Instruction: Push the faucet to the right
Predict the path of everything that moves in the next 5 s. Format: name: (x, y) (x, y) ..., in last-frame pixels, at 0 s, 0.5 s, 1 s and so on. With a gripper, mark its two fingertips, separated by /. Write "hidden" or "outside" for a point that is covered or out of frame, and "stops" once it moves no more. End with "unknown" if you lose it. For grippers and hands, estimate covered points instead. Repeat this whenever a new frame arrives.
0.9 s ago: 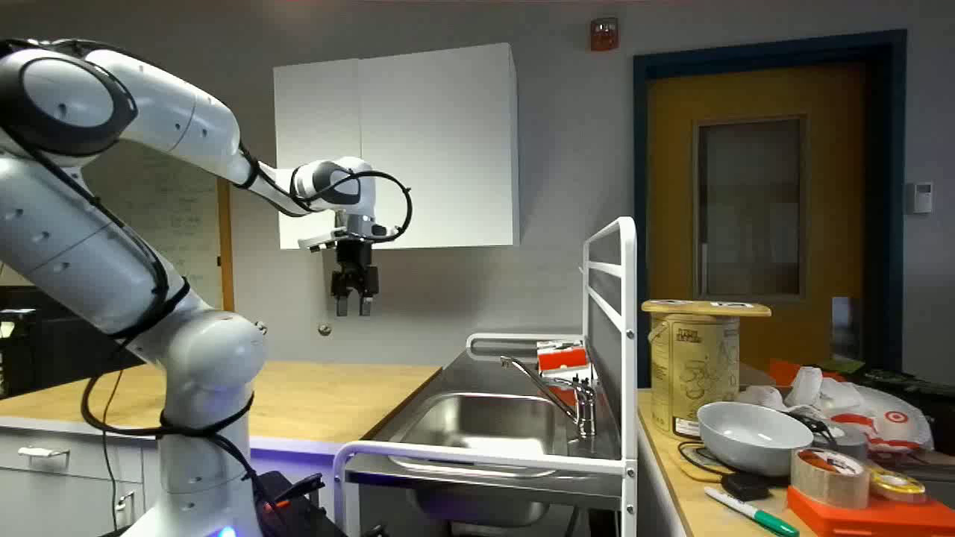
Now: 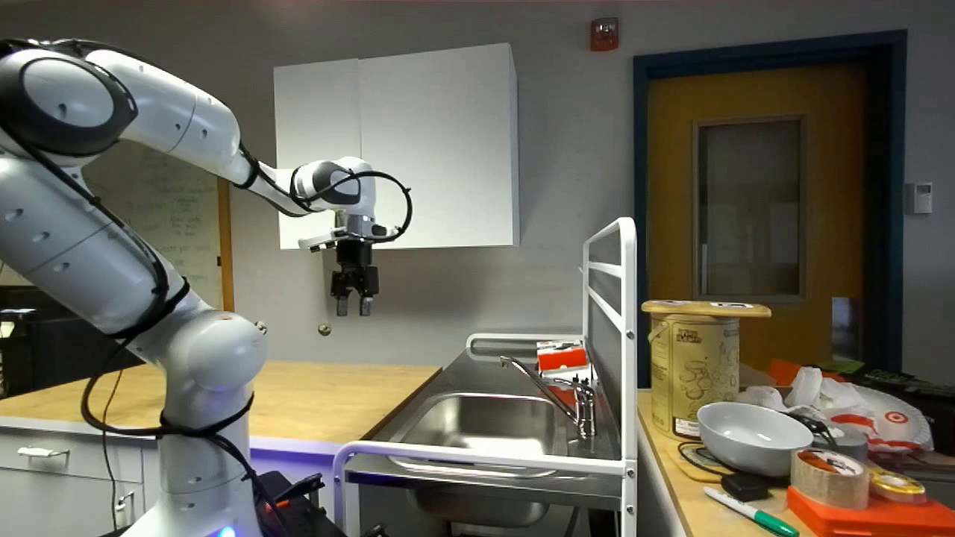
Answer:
gripper: (365, 315)/(343, 315) (367, 316)/(346, 316) (388, 317)/(372, 316) (420, 319)/(411, 316) (449, 319)/(451, 315) (479, 332)/(487, 328) (494, 346)/(504, 343) (500, 364)/(511, 363) (502, 377)/(509, 376) stops

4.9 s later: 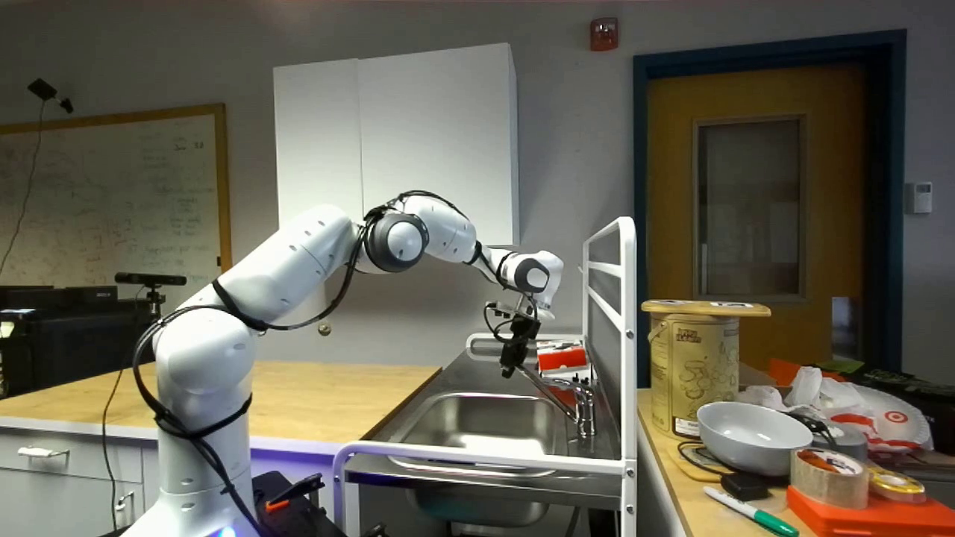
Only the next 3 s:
gripper: (505, 379)/(507, 379) (507, 386)/(508, 386) (506, 396)/(508, 396) (497, 402)/(499, 401) (485, 419)/(486, 418) (475, 425)/(481, 422) (449, 430)/(462, 426)

